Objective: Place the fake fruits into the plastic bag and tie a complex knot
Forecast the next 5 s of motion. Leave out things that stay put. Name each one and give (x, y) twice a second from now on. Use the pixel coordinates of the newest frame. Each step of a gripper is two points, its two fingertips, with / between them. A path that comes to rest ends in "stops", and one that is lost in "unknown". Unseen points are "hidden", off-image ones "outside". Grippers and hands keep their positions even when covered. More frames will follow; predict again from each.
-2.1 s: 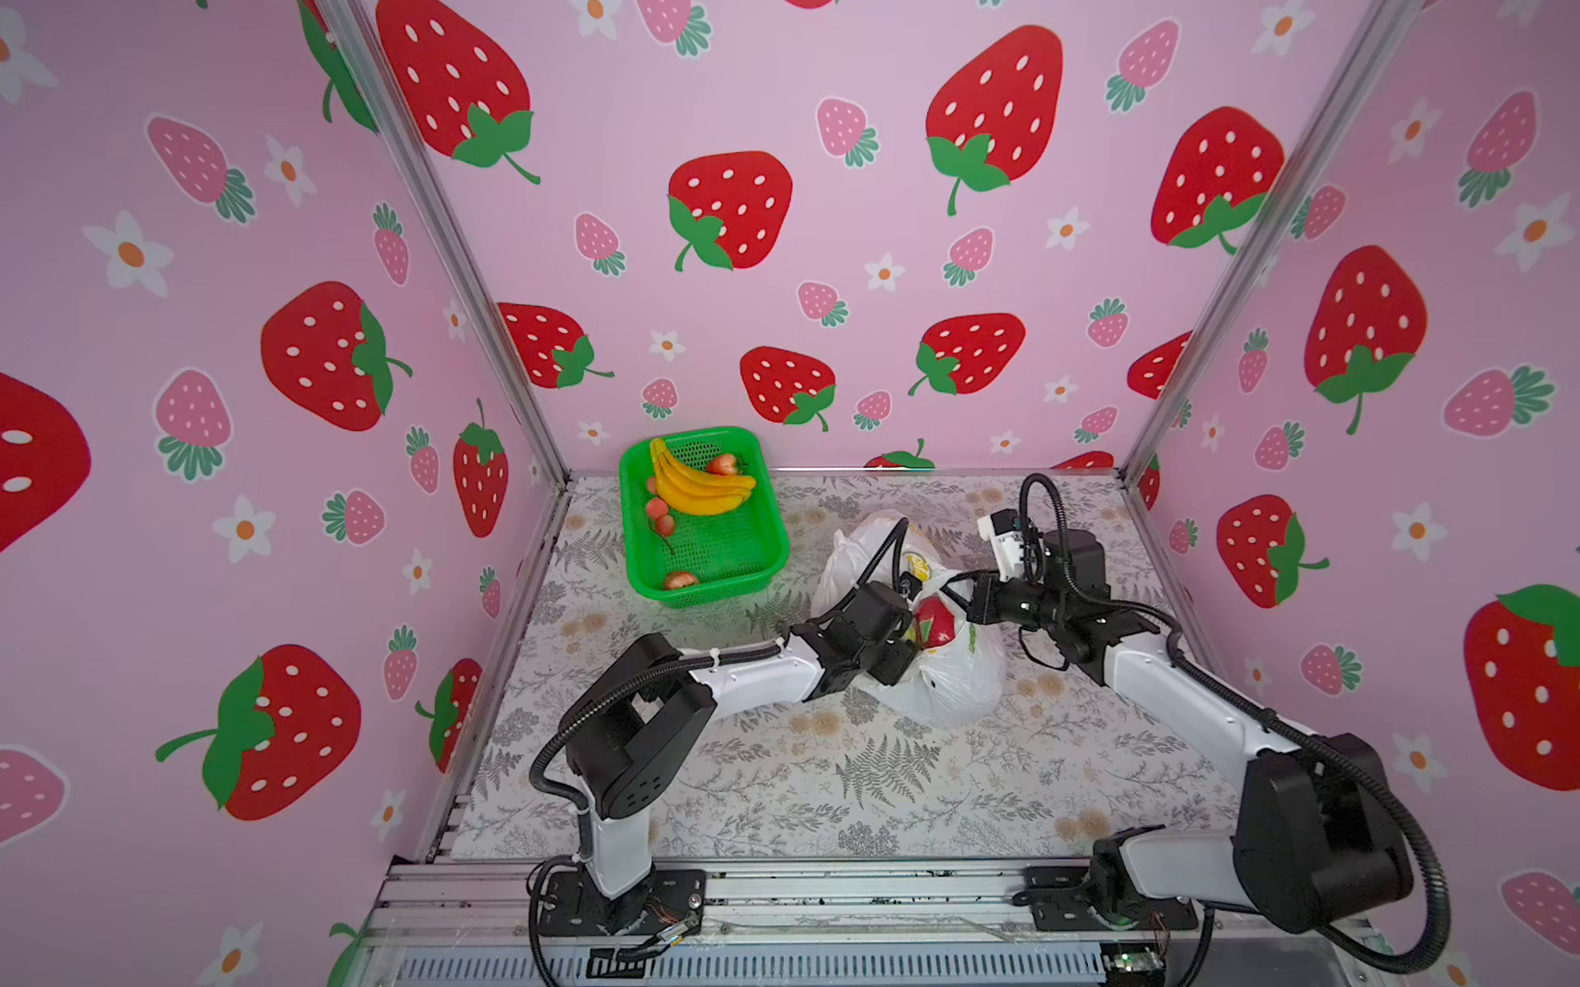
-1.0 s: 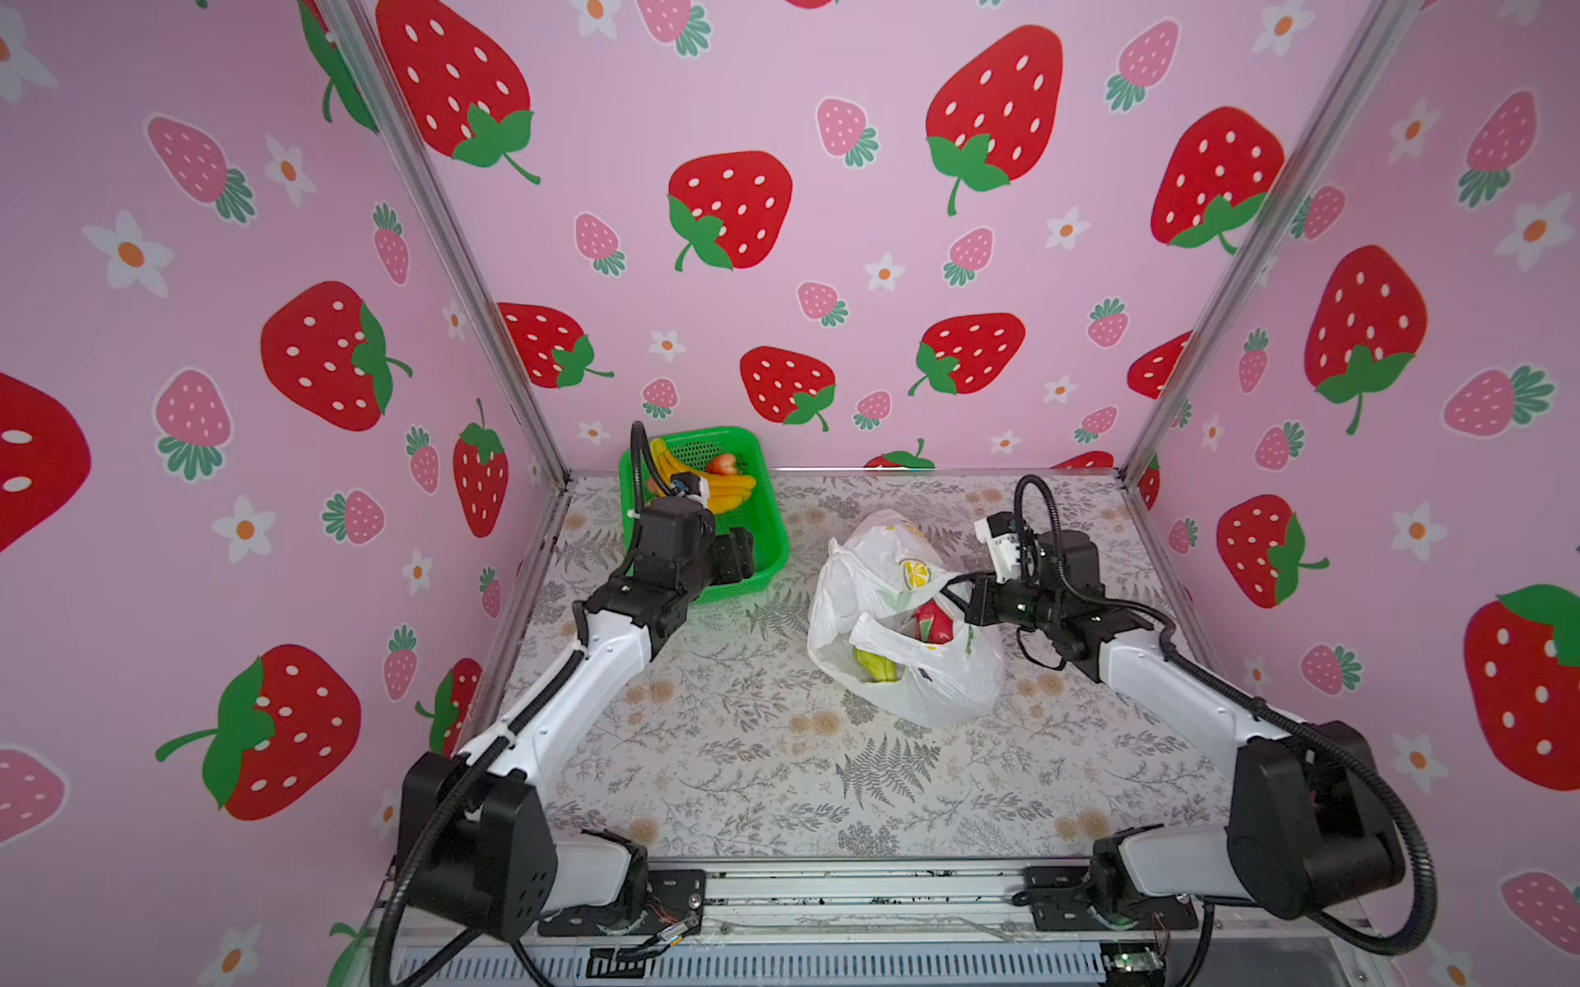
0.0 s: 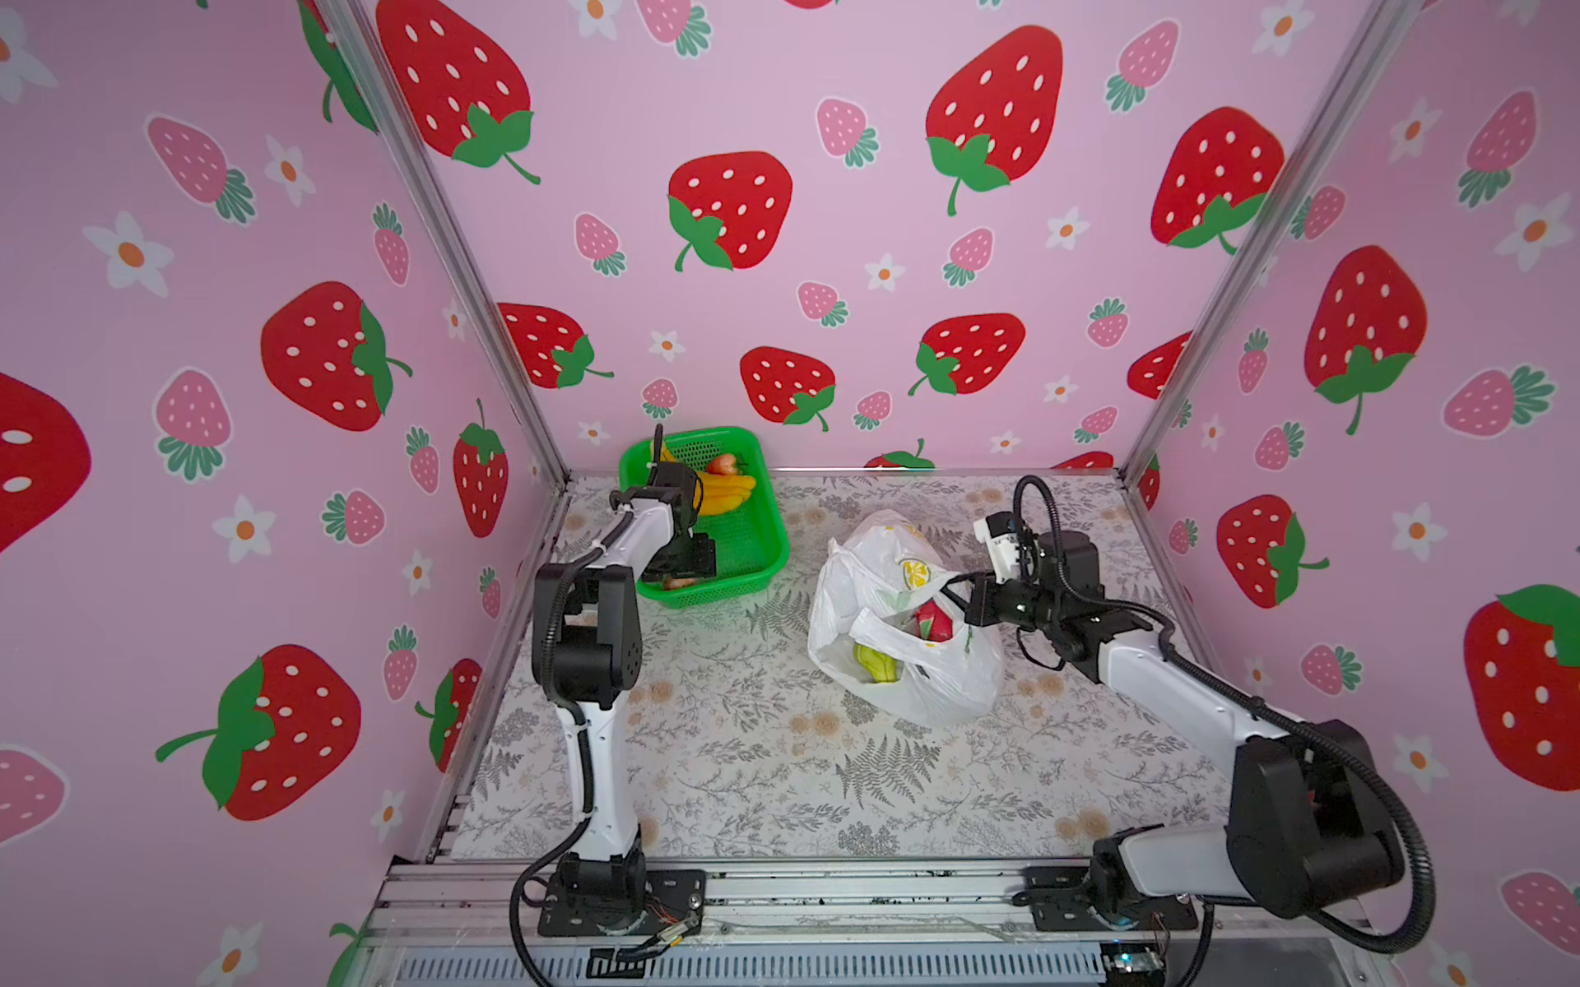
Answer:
pale red strawberry: (679, 580) (684, 577) (717, 570) (810, 590) hidden hidden hidden hidden hidden (868, 585) (867, 586)
yellow-green pear: (876, 664) (876, 664) (876, 664) (877, 663) (878, 662) (879, 651) (883, 635) (887, 619) stops
robot's left gripper: (667, 577)/(708, 574) (687, 582)/(717, 579) (689, 540)/(721, 535) (812, 598)/(844, 603) (838, 645)/(868, 649) (839, 638)/(869, 638) (850, 596)/(881, 594) (870, 576)/(903, 572) (861, 572)/(904, 569) (823, 601)/(866, 599) (833, 603)/(847, 601)

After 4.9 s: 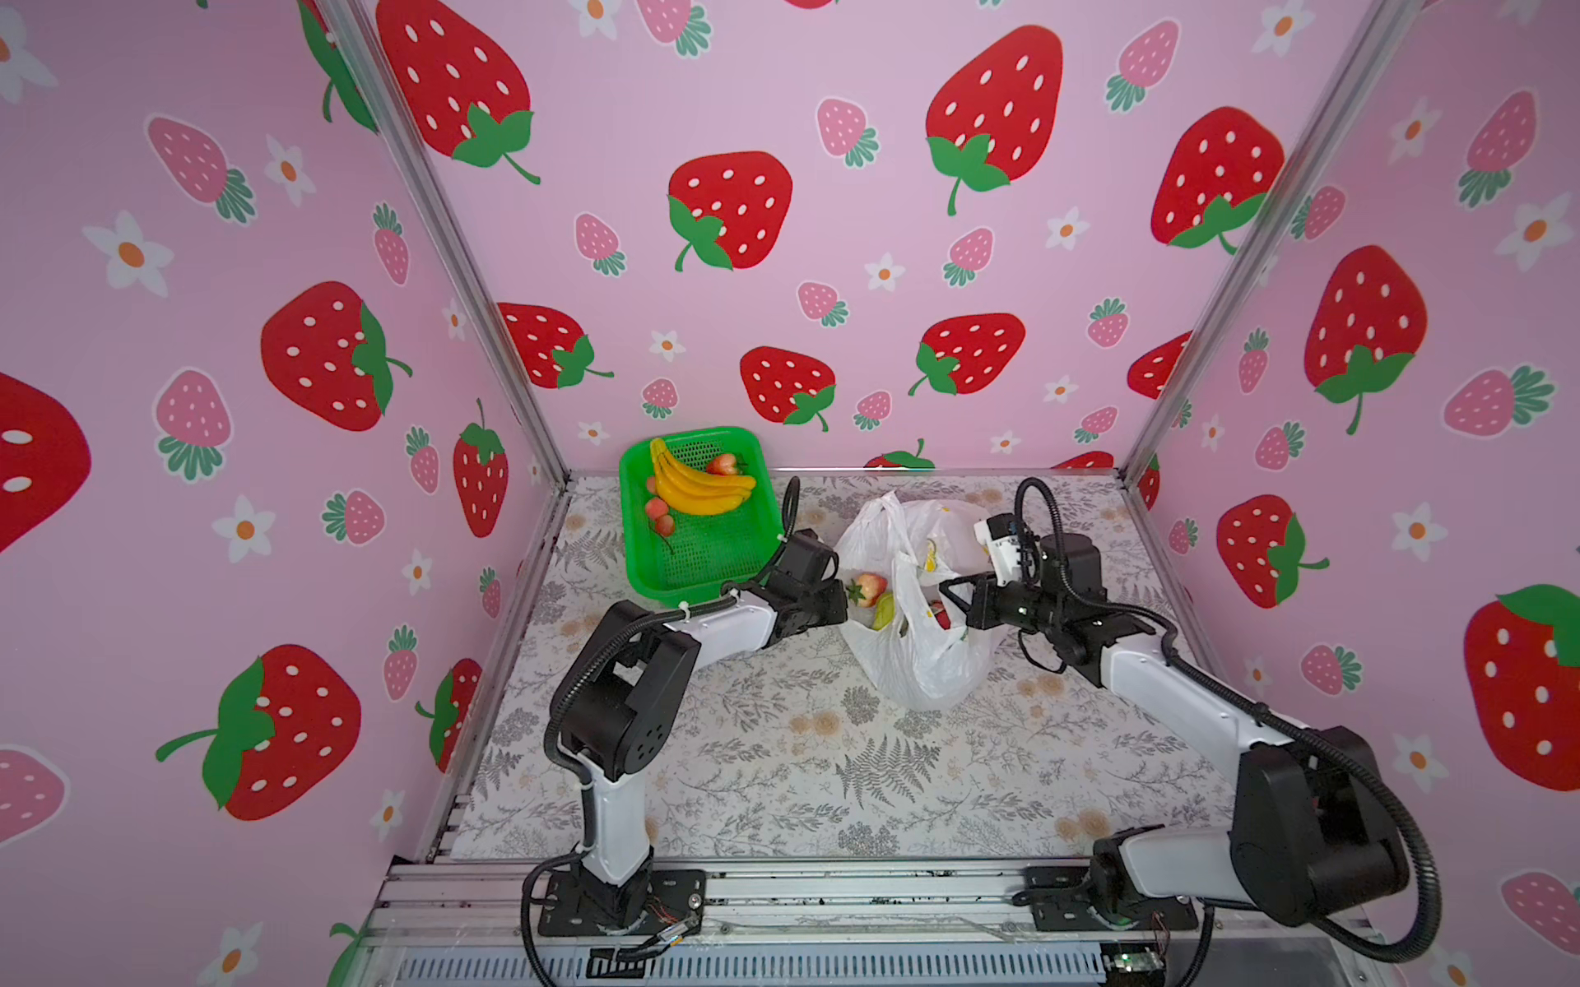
white plastic bag: (918, 602) (923, 590) (925, 585) (896, 598) stops
yellow banana bunch: (696, 484) (696, 484) (696, 484) (696, 484) (696, 484) (697, 484) (699, 483) (707, 481) (708, 481) (702, 472) (759, 556)
red dragon fruit: (936, 614) hidden (923, 609) (910, 618) stops
yellow-green pear: (884, 609) (891, 602) (913, 596) hidden hidden hidden hidden hidden hidden hidden hidden
robot's left gripper: (828, 604)/(847, 601) (883, 588)/(883, 588) (882, 588)/(885, 588) (726, 538)/(767, 530) (692, 528)/(728, 513) (702, 523)/(732, 496) (714, 518)/(738, 492) (722, 525)/(732, 510) (717, 526)/(725, 515) (702, 520)/(712, 510) (752, 593)/(770, 594)
robot's right gripper: (940, 583)/(940, 583) (964, 568)/(964, 568) (987, 539)/(987, 539) (957, 555)/(957, 555) stops

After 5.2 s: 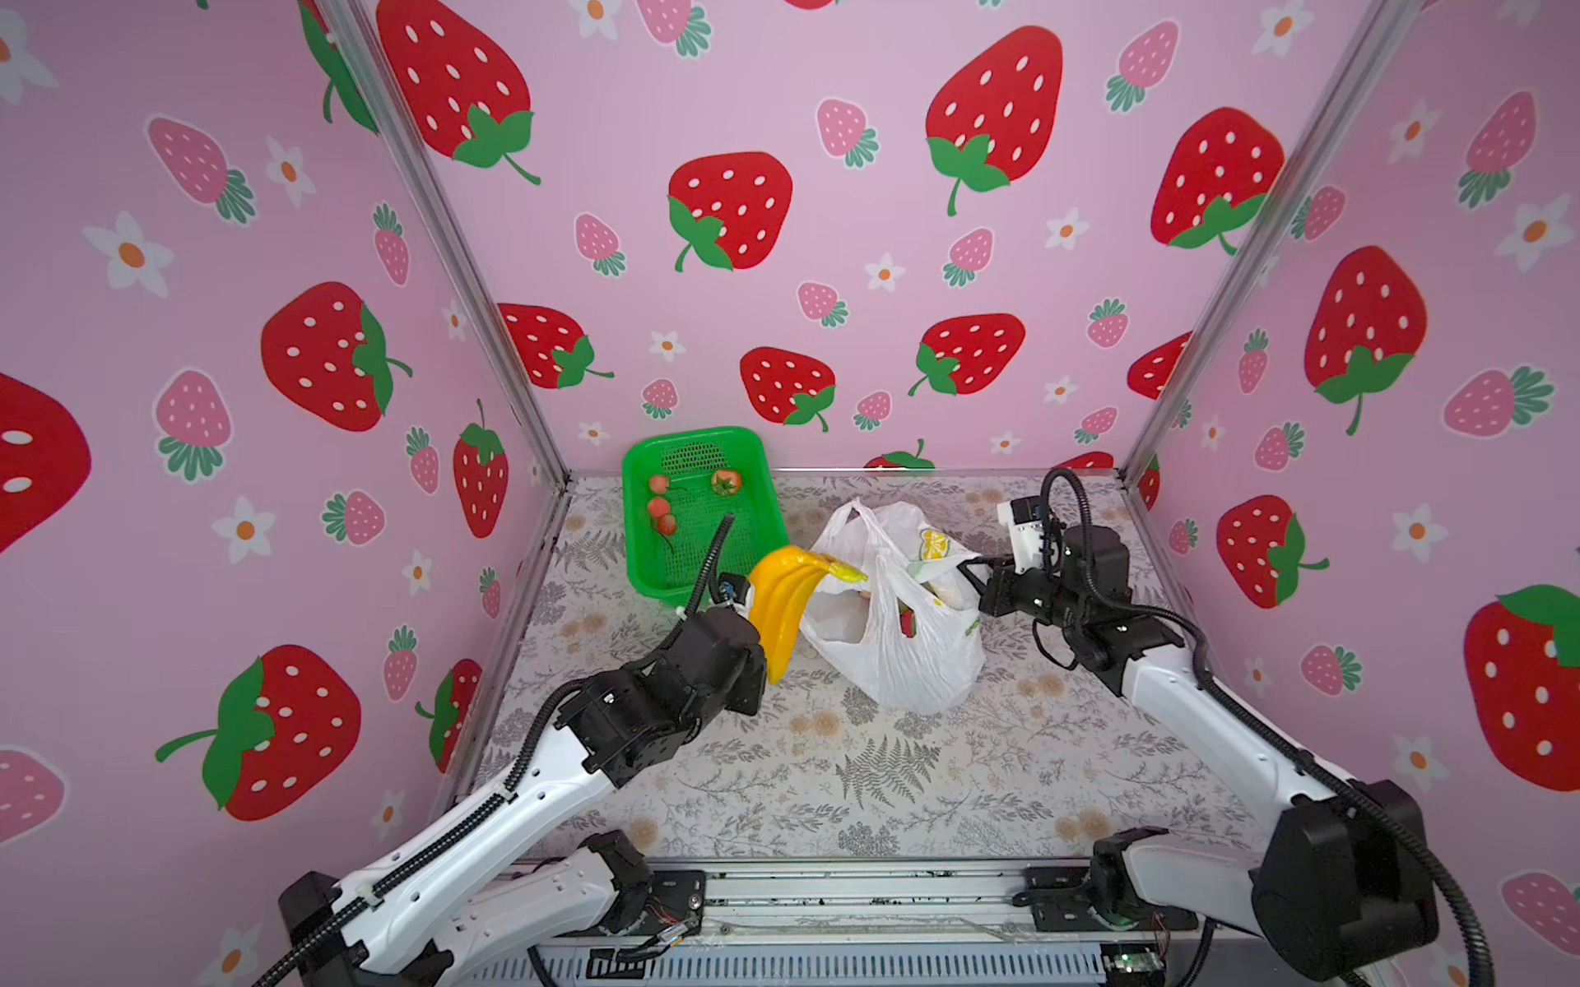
yellow banana bunch: (790, 602) (797, 617) (810, 623) (818, 628) (833, 632) (860, 627) (878, 601) (879, 604) (868, 610) stops
red dragon fruit: (906, 622) (899, 624) (894, 622) (894, 614) (894, 609) hidden hidden hidden hidden (906, 580) (906, 580)
robot's left gripper: (737, 650)/(757, 655) (727, 673)/(746, 680) (705, 667)/(724, 672) (726, 645)/(744, 651) (773, 646)/(789, 656) (817, 634)/(830, 647) (832, 586)/(845, 598) (832, 599)/(850, 612) (822, 597)/(849, 613) (760, 631)/(795, 633) (792, 650)/(810, 649)
robot's right gripper: (958, 560)/(958, 560) (950, 564)/(950, 563) (933, 563)/(933, 563) (905, 577)/(905, 577) (895, 580)/(895, 580) (903, 569)/(903, 569) (913, 568)/(913, 568) (919, 565)/(919, 565) stops

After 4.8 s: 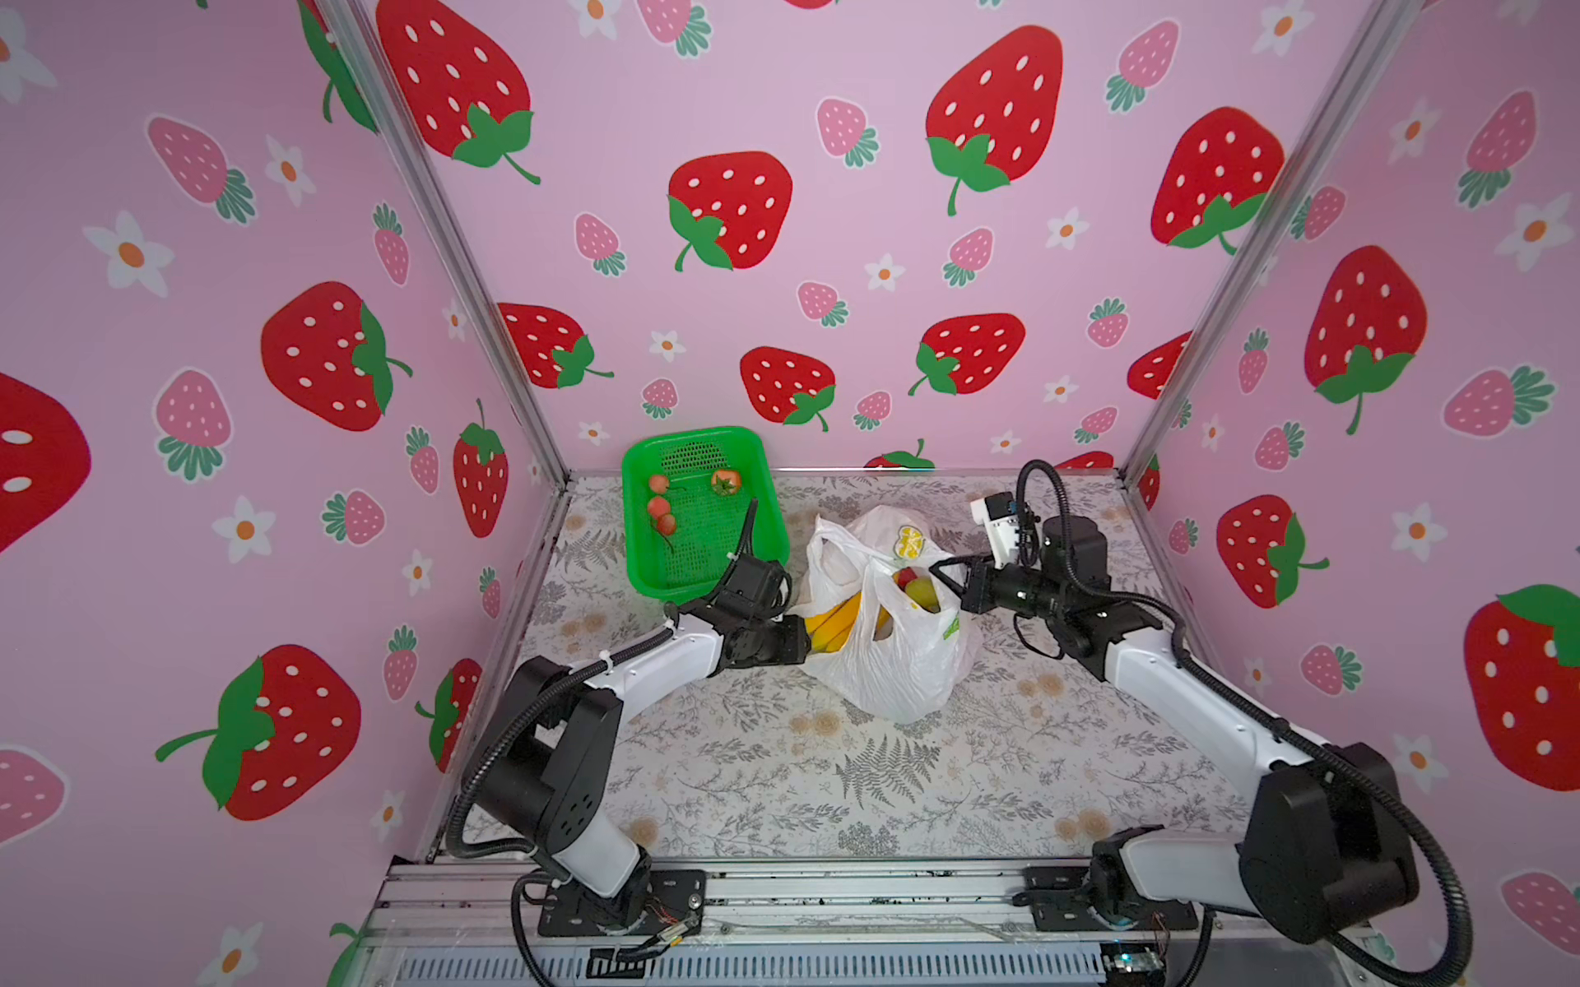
red-yellow fruit with green leaves: (726, 481) (726, 481) (726, 481) (726, 481) (726, 481) (726, 481) (726, 481) (726, 481) (728, 469) (768, 531) (822, 634)
red dragon fruit: (906, 580) (906, 580) (914, 596) (902, 609) (895, 627) stops
robot's left gripper: (786, 647)/(809, 646) (803, 653)/(803, 653) (854, 623)/(854, 623) (771, 585)/(799, 583) (698, 514)/(731, 503) (713, 503)/(748, 488) (712, 488)/(739, 468) (722, 486)/(740, 470) (716, 474)/(738, 458) (752, 538)/(779, 527) (802, 639)/(832, 639)
robot's right gripper: (931, 564)/(931, 564) (933, 563)/(934, 563) (979, 521)/(979, 521) (962, 538)/(962, 538) (952, 552)/(952, 552) stops

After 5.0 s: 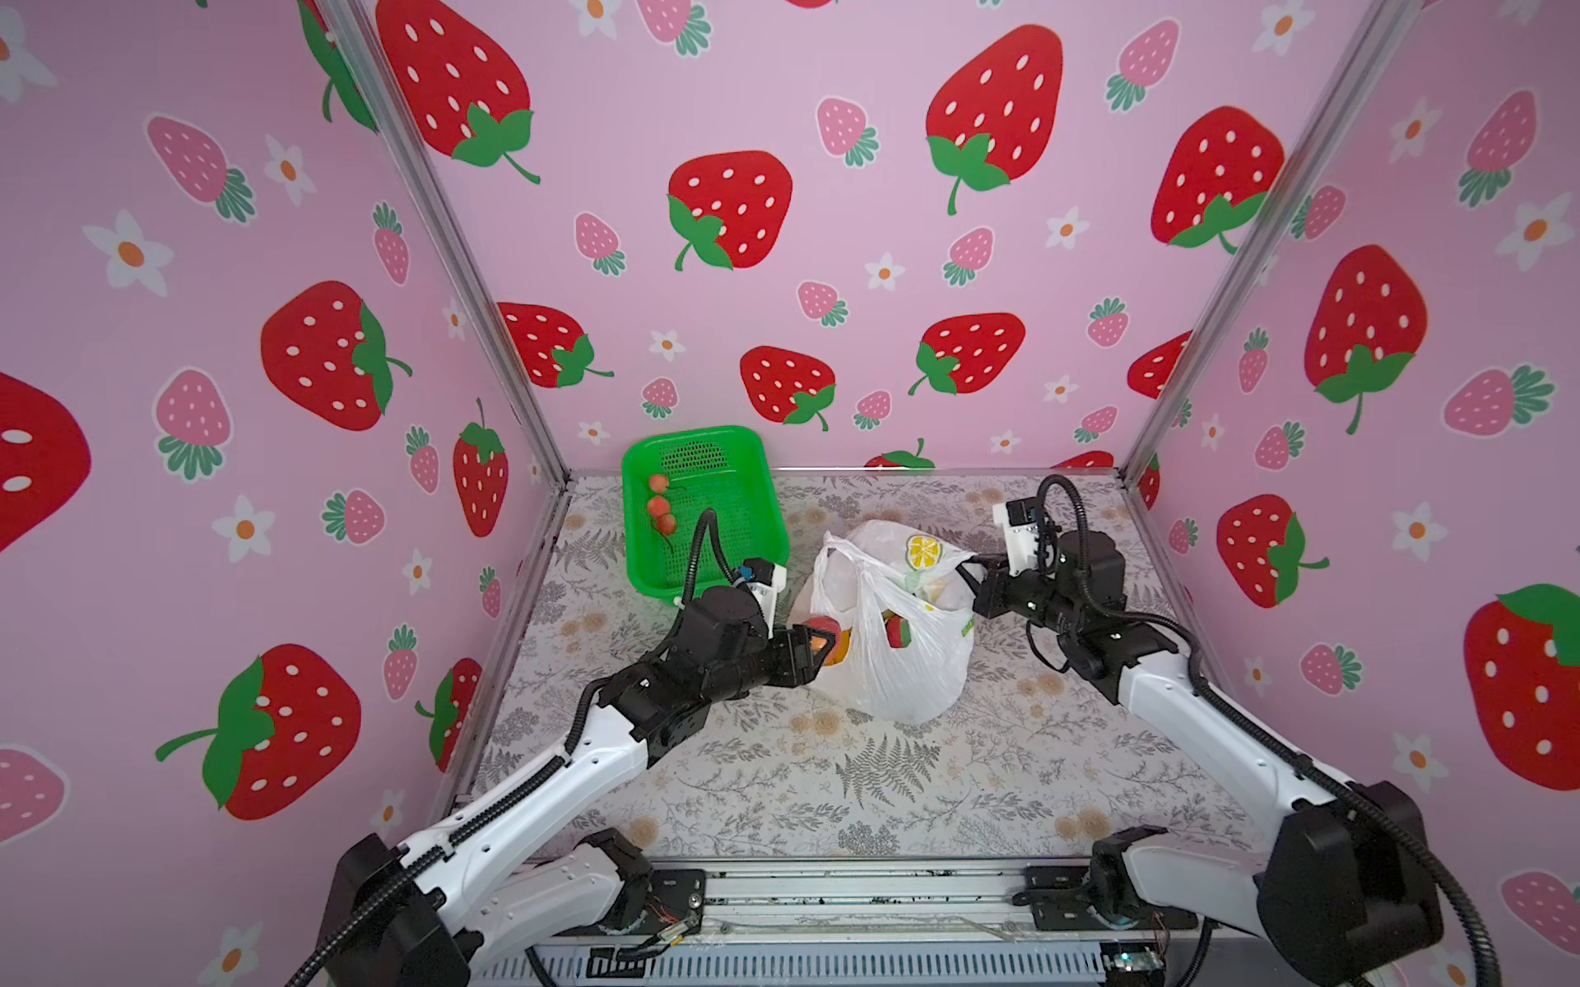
robot's left gripper: (802, 639)/(831, 639) (811, 645)/(842, 645) (835, 608)/(865, 606) (846, 602)/(887, 602) (760, 563)/(798, 559) (662, 534)/(700, 521) (655, 526)/(690, 519) stops

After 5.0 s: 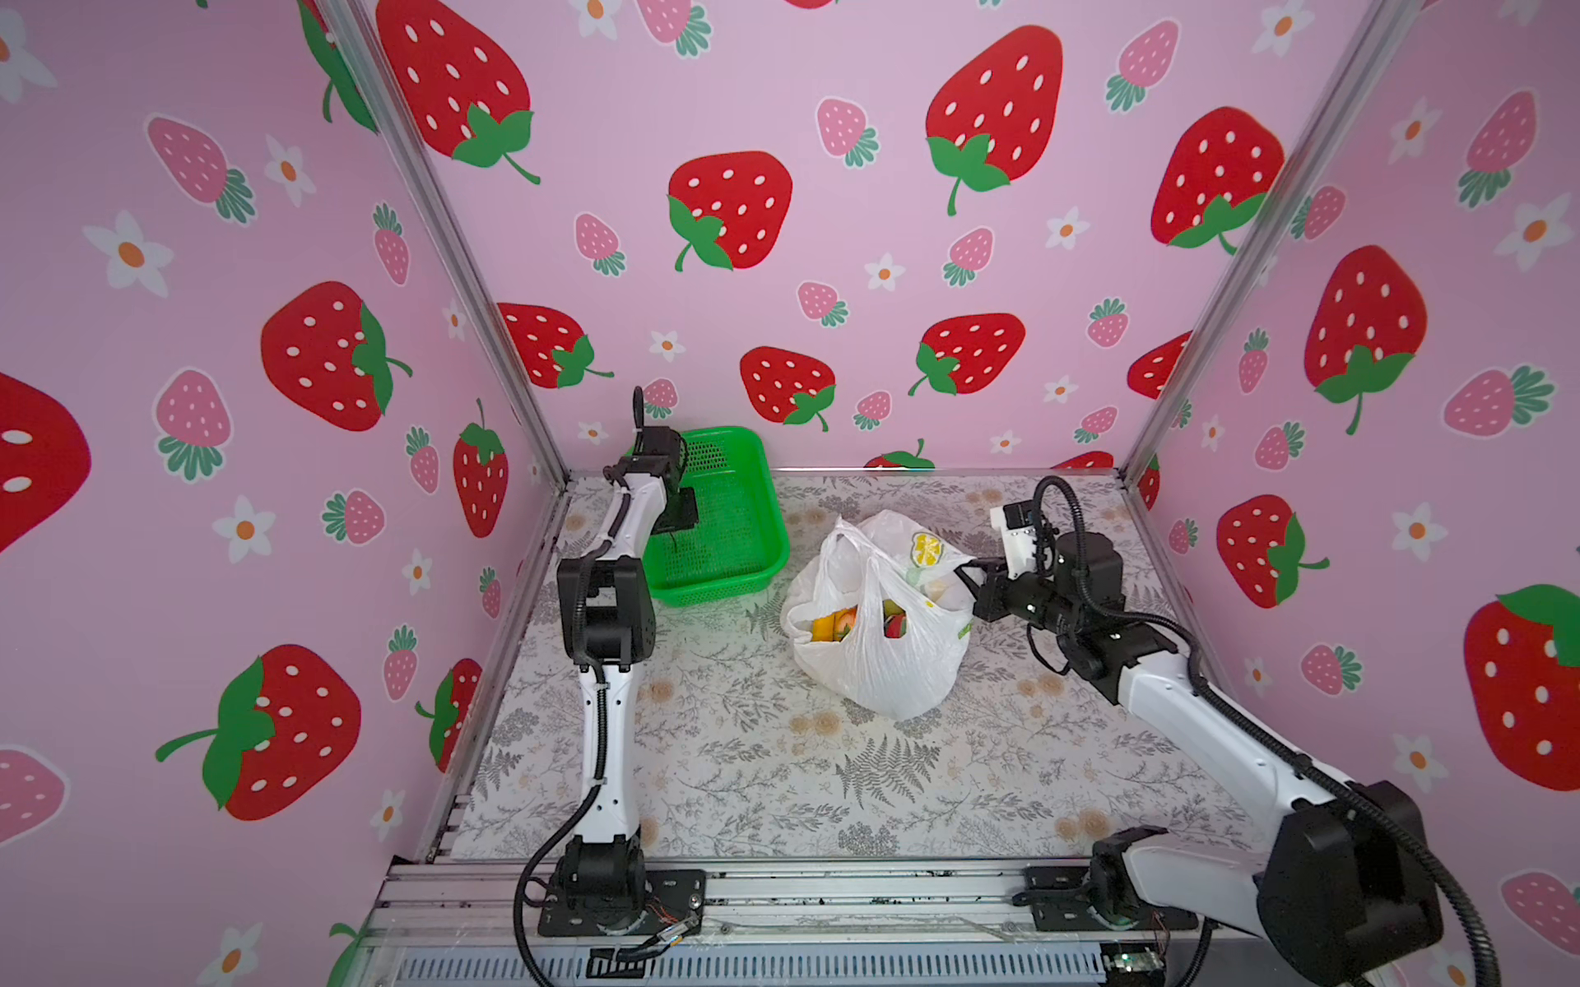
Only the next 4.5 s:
robot's left gripper: (667, 525)/(685, 522) (706, 503)/(728, 500) (795, 619)/(816, 622) (817, 632)/(838, 636) (839, 613)/(859, 616) (878, 611)/(896, 617) (871, 596)/(904, 609) (789, 575)/(829, 583) (824, 530)/(849, 536) (833, 545)/(833, 545)
robot's right gripper: (954, 562)/(954, 562) (954, 562)/(954, 562) (953, 563)/(953, 562) (953, 563)/(953, 562) (953, 563)/(953, 563) (952, 563)/(953, 563) (952, 564)/(952, 564) (951, 566)/(951, 566) (950, 560)/(950, 560) (914, 510)/(918, 509)

